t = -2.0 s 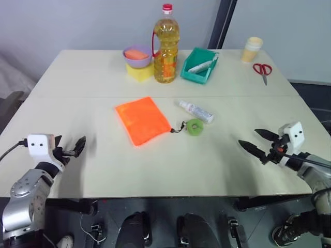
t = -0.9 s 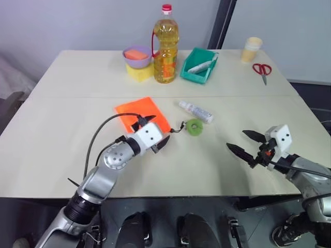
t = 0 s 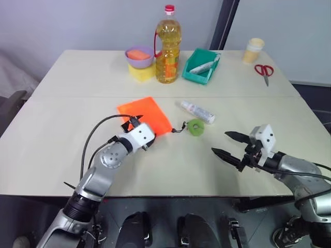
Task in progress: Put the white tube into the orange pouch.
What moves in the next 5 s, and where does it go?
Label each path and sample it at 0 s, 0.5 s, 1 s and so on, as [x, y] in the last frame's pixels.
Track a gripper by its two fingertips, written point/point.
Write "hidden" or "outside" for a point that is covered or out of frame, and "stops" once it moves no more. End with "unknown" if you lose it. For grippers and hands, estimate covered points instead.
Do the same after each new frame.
orange drawstring pouch: [144, 121] [144, 121] [144, 121] [144, 121] [144, 121] [144, 121] [144, 121] [144, 120] [144, 118] [141, 113] [140, 113]
left gripper: [143, 115]/[156, 134] [146, 117]/[158, 135] [141, 116]/[152, 136] [142, 121]/[154, 140] [139, 118]/[151, 136] [143, 115]/[155, 133] [149, 115]/[160, 134] [148, 114]/[159, 132] [142, 110]/[151, 125] [138, 119]/[142, 119] [137, 119]/[141, 121]
right gripper: [224, 133]/[211, 148] [226, 133]/[213, 148] [225, 133]/[212, 148] [225, 133]/[211, 148] [224, 133]/[211, 149] [223, 133]/[210, 148] [223, 133]/[210, 148] [223, 134]/[210, 149] [223, 134]/[210, 149] [221, 132]/[208, 147] [214, 124]/[200, 138]

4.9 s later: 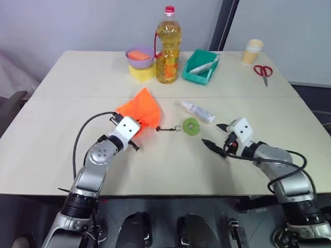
left gripper: [136, 120]/[140, 121] [142, 117]/[145, 119] [123, 116]/[134, 122] [132, 114]/[142, 129] [143, 111]/[151, 132] [136, 111]/[147, 130] [130, 112]/[142, 129] [123, 113]/[137, 129] [122, 112]/[134, 126] [130, 108]/[136, 118] [136, 106]/[137, 110]
right gripper: [216, 125]/[201, 139] [208, 120]/[193, 132] [200, 122]/[184, 135] [198, 123]/[182, 137] [199, 125]/[183, 138] [199, 125]/[182, 138] [198, 125]/[181, 139] [197, 125]/[180, 138] [196, 125]/[179, 139] [195, 125]/[179, 139] [199, 123]/[182, 136]

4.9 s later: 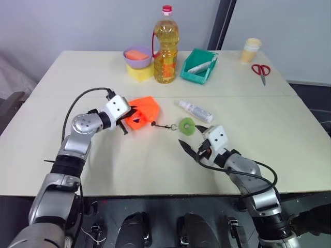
orange drawstring pouch: [139, 112] [138, 112] [138, 112] [139, 112] [140, 113] [141, 113] [142, 114] [145, 115] [148, 116] [149, 116] [149, 121]
white tube: [198, 112] [198, 112] [199, 109] [198, 111] [194, 120] [189, 127] [178, 128] [169, 125] [162, 122] [153, 119] hidden
left gripper: [137, 106]/[137, 110] [133, 106]/[136, 110] [133, 107]/[136, 111] [134, 108]/[137, 112] [136, 108]/[139, 112] [137, 108]/[140, 112] [138, 108]/[141, 113] [144, 110]/[148, 115] [152, 112]/[155, 117] [158, 117]/[162, 121] [160, 120]/[164, 125]
right gripper: [195, 126]/[178, 139] [213, 112]/[195, 122] [212, 112]/[199, 119] [209, 112]/[199, 118] [206, 119]/[195, 127] [204, 130]/[194, 136] [196, 132]/[185, 139] [186, 129]/[176, 136] [176, 125]/[167, 131] [167, 121]/[158, 126] [162, 120]/[155, 127]

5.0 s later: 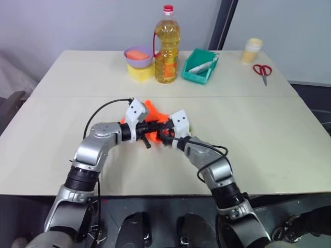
green round charm: [183, 129] [183, 130] [187, 127] [201, 118] [217, 104] [222, 98] [223, 97] [224, 95] [225, 94] [223, 96] [219, 105]
left gripper: [160, 120]/[164, 125] [134, 108]/[147, 121] [135, 110]/[149, 123] [141, 109]/[155, 122] [155, 106]/[168, 120] [166, 104]/[177, 119] [172, 103]/[184, 120] [179, 103]/[191, 121] [182, 104]/[194, 120] [186, 110]/[191, 117] [179, 116]/[184, 123]
right gripper: [162, 120]/[155, 127] [191, 129]/[178, 147] [193, 129]/[186, 138] [206, 121]/[202, 125] [223, 107]/[219, 111] [227, 100]/[223, 105] [229, 99]/[225, 103] [230, 97]/[226, 102] [231, 96]/[227, 101] [230, 98]/[225, 103] [228, 104]/[222, 111]

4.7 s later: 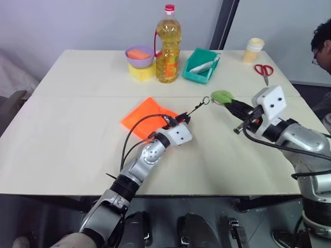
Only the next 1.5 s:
green round charm: [222, 97] [217, 111] [212, 126] [207, 143]
left gripper: [187, 112]/[190, 116] [174, 118]/[180, 128] [161, 124]/[170, 139] [143, 129]/[155, 148]
right gripper: [229, 99]/[224, 104] [227, 108]/[220, 116] [226, 116]/[215, 129] [224, 129]/[214, 143]

